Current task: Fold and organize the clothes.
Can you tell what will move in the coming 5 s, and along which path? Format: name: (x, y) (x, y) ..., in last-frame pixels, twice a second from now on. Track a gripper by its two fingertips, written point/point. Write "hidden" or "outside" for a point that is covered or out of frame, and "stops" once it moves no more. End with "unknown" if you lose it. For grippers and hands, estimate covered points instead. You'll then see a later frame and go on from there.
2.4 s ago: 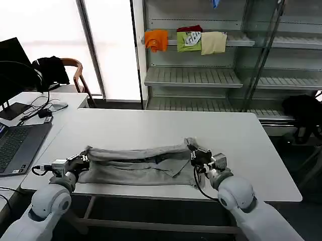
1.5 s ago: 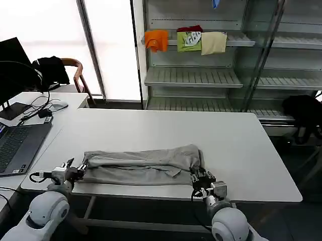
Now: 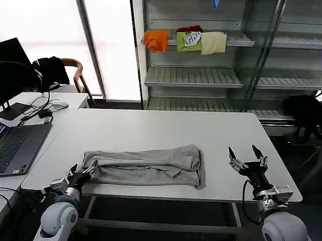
grey polo shirt: (144, 167) (146, 167) (137, 165) (112, 162) (105, 160) (121, 161) (123, 163) (125, 164) stops
robot's left gripper: (81, 161)/(94, 158) (94, 161)/(94, 161) (91, 155)/(91, 155) (46, 140)/(46, 140) (74, 127)/(74, 127) (126, 141)/(126, 141) (132, 144)/(149, 149) (133, 135)/(152, 141) (98, 145)/(116, 148) (91, 158)/(107, 157) (103, 160)/(103, 160)
robot's right gripper: (230, 146)/(250, 144) (233, 145)/(253, 143) (233, 143)/(254, 141) (231, 141)/(251, 139) (230, 140)/(250, 139) (230, 140)/(250, 139) (229, 141)/(249, 140) (226, 142)/(247, 141) stops

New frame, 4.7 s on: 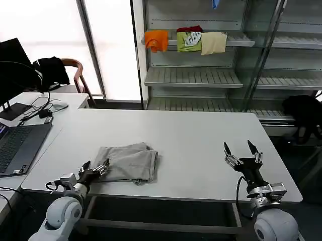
grey polo shirt: (126, 164) (127, 164) (118, 161) (58, 142) (68, 140) (96, 152) (102, 155) (103, 155) stops
robot's left gripper: (97, 159)/(104, 158) (105, 160)/(105, 160) (97, 152)/(97, 152) (45, 120)/(45, 120) (89, 138)/(89, 138) (115, 134)/(130, 143) (100, 117)/(119, 124) (86, 119)/(106, 126) (88, 124)/(108, 131) (89, 125)/(108, 132) (90, 127)/(110, 133)
robot's right gripper: (225, 142)/(245, 140) (225, 141)/(245, 139) (223, 140)/(244, 137) (221, 138)/(241, 136) (222, 140)/(242, 138) (218, 141)/(238, 139) (205, 138)/(223, 136) (157, 144)/(173, 142) (128, 154)/(144, 151) (125, 156)/(127, 155) (125, 153)/(125, 153)

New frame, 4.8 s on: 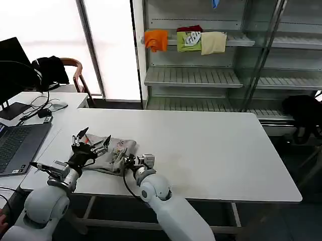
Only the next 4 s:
grey polo shirt: (103, 154) (107, 153) (128, 152) (152, 149) stops
robot's left gripper: (90, 126)/(109, 133) (91, 127)/(110, 133) (91, 127)/(110, 134) (93, 128)/(112, 135) (88, 129)/(108, 133) (82, 140)/(102, 144) (81, 145)/(101, 148) (79, 146)/(99, 149) (70, 154)/(91, 156)
robot's right gripper: (124, 154)/(124, 154) (130, 151)/(130, 151) (151, 146)/(151, 146) (172, 141)/(187, 140) (207, 133)/(226, 131) (243, 150)/(265, 150) (250, 156)/(274, 155) (250, 159)/(275, 158) (249, 162)/(273, 162)

